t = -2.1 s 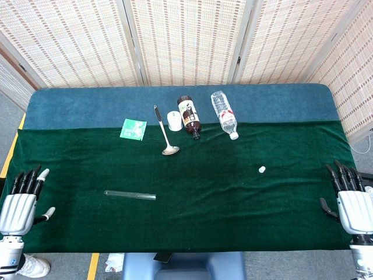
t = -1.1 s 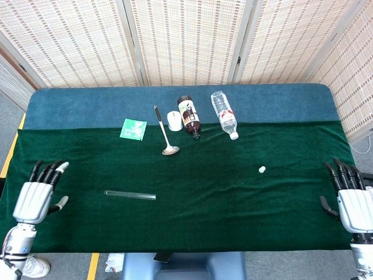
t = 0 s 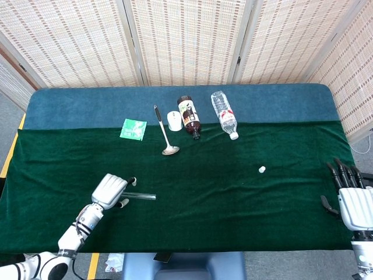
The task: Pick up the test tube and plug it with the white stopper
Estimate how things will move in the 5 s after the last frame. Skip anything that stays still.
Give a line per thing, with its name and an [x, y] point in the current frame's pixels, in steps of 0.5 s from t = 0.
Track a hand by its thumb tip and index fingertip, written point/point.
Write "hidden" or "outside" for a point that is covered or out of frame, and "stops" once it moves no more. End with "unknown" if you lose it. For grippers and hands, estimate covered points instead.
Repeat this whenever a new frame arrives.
left robot hand: [128, 200]/[135, 185] [130, 200]/[135, 188] [129, 199]/[132, 190] [127, 198]/[129, 191] [126, 197]/[129, 190] [130, 195]/[132, 188] [132, 195]/[135, 188] [134, 196]/[137, 189] [132, 197]/[135, 189] stops
right robot hand: [322, 197]/[328, 163] [321, 197]/[327, 164] [321, 197]/[325, 164] [320, 197]/[325, 164] [320, 197]/[325, 163] [319, 196]/[323, 163] [314, 194]/[314, 166] [308, 191]/[302, 172] [291, 185]/[285, 169] [275, 181]/[265, 167] [272, 181]/[261, 167]

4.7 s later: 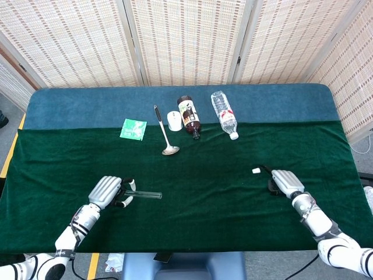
right robot hand: [270, 180]/[259, 166] [273, 182]/[262, 168] [268, 183]/[257, 169] [265, 183]/[253, 169] [258, 186]/[258, 163] [260, 185]/[259, 159] [264, 184]/[255, 159] [257, 178]/[251, 164] [254, 175]/[249, 166] stops

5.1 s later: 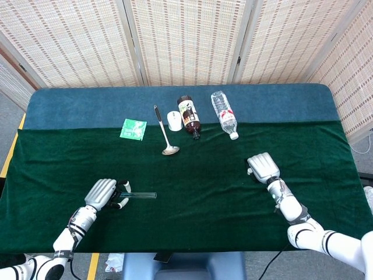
clear glass test tube: [130, 195] [133, 192] [147, 190] [158, 191] [162, 191] [162, 191] [162, 191] [161, 191] [159, 191] stops
white stopper: [250, 171] [245, 168] [217, 166] [193, 173] [185, 177] [185, 178] [183, 179] [179, 180] [176, 181] stops
left robot hand: [128, 198]/[129, 191] [130, 196]/[133, 189] [145, 195]/[148, 187] [156, 195]/[159, 187] [160, 195]/[163, 188] [161, 196]/[164, 188] [161, 196]/[164, 188] [162, 196]/[165, 188] [161, 195]/[164, 187] stops
right robot hand: [252, 174]/[248, 166] [247, 171]/[242, 160] [219, 169]/[213, 159] [195, 176]/[190, 166] [189, 180]/[183, 169] [188, 181]/[182, 170] [186, 182]/[180, 171] [183, 183]/[176, 172] [179, 184]/[172, 174] stops

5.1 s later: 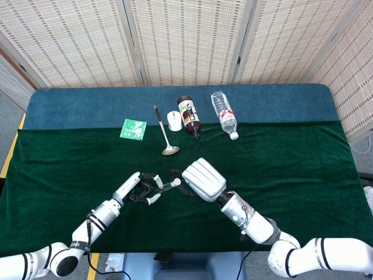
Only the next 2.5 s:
clear glass test tube: [157, 191] [156, 191] [147, 187] stops
white stopper: [175, 183] [174, 182] [170, 185] [169, 191] stops
left robot hand: [160, 195]/[161, 188] [159, 194]/[160, 188] [149, 191]/[151, 184] [145, 191]/[147, 184] [142, 189]/[144, 182] [122, 179]/[126, 167]
right robot hand: [178, 185]/[171, 176] [177, 185]/[160, 164] [199, 174]/[182, 145] [226, 169]/[213, 139] [239, 169]/[228, 139] [262, 169]/[254, 138]

